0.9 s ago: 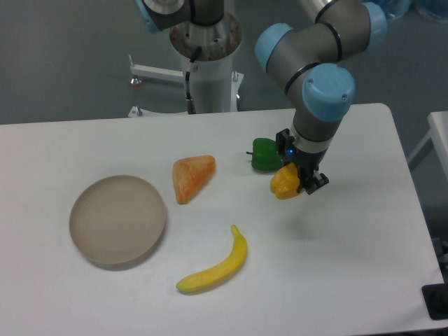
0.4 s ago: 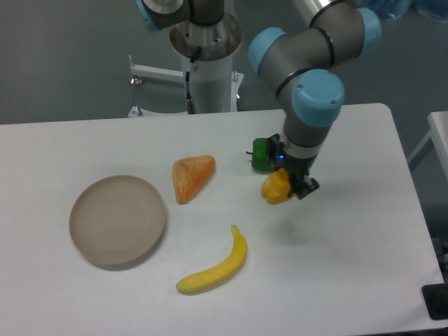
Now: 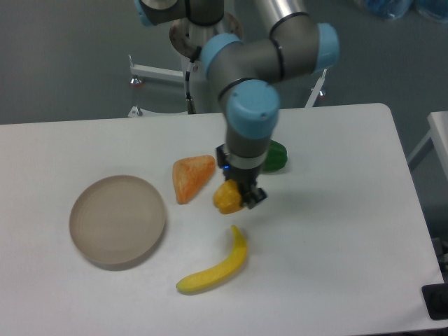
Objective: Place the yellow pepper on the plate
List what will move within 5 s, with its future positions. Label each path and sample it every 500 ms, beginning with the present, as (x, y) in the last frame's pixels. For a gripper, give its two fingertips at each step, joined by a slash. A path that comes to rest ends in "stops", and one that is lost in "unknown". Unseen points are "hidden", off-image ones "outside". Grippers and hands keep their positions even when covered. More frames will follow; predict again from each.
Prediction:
yellow pepper: (230, 196) (181, 204) (154, 207) (131, 211) (121, 208) stops
gripper: (237, 196)/(235, 194) (193, 205)/(191, 203) (166, 207)/(165, 205) (129, 216)/(127, 213) (125, 226)/(108, 195) (209, 214)/(185, 187) (272, 202)/(247, 175) (303, 197)/(277, 170) (313, 194)/(287, 166) (315, 194)/(288, 166) (312, 200)/(288, 171)

